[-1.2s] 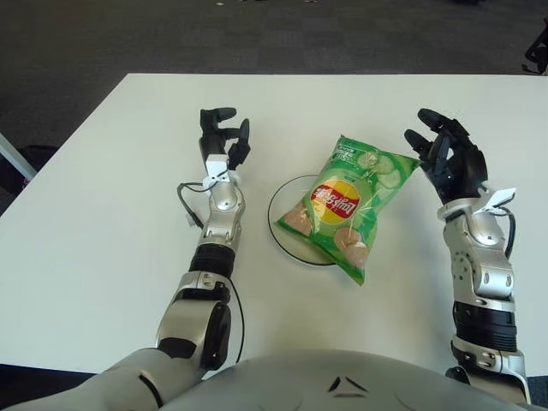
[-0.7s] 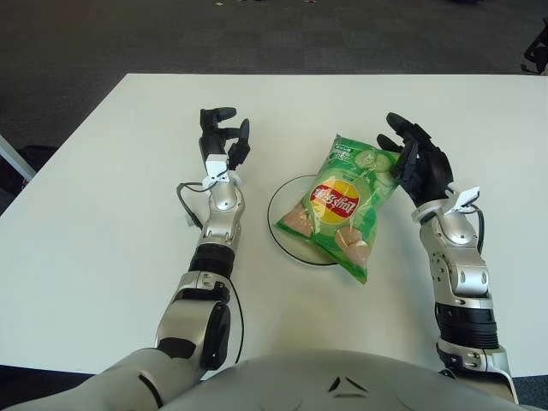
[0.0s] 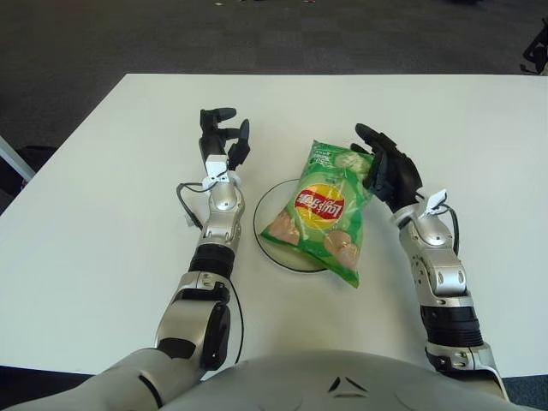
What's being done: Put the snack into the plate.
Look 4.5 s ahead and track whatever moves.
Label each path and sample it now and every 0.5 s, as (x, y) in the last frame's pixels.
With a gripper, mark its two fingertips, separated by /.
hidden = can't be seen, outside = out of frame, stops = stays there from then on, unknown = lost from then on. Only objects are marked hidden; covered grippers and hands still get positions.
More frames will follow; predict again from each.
green Lay's chip bag: (326, 207) (313, 213) stops
clear glass plate: (302, 225) (289, 232) stops
left gripper: (247, 121)/(235, 111) (247, 122)/(235, 112) (247, 122)/(235, 113) (247, 123)/(236, 114) (247, 124)/(237, 114) (241, 127)/(234, 118) (231, 133)/(227, 123) (223, 138)/(221, 128) (226, 142)/(226, 134) (227, 145)/(227, 137)
right gripper: (380, 154)/(357, 127) (367, 160)/(341, 134) (388, 152)/(367, 124) (409, 144)/(391, 116) (417, 140)/(398, 119) (411, 144)/(395, 131) (397, 152)/(389, 147) (390, 154)/(385, 151) stops

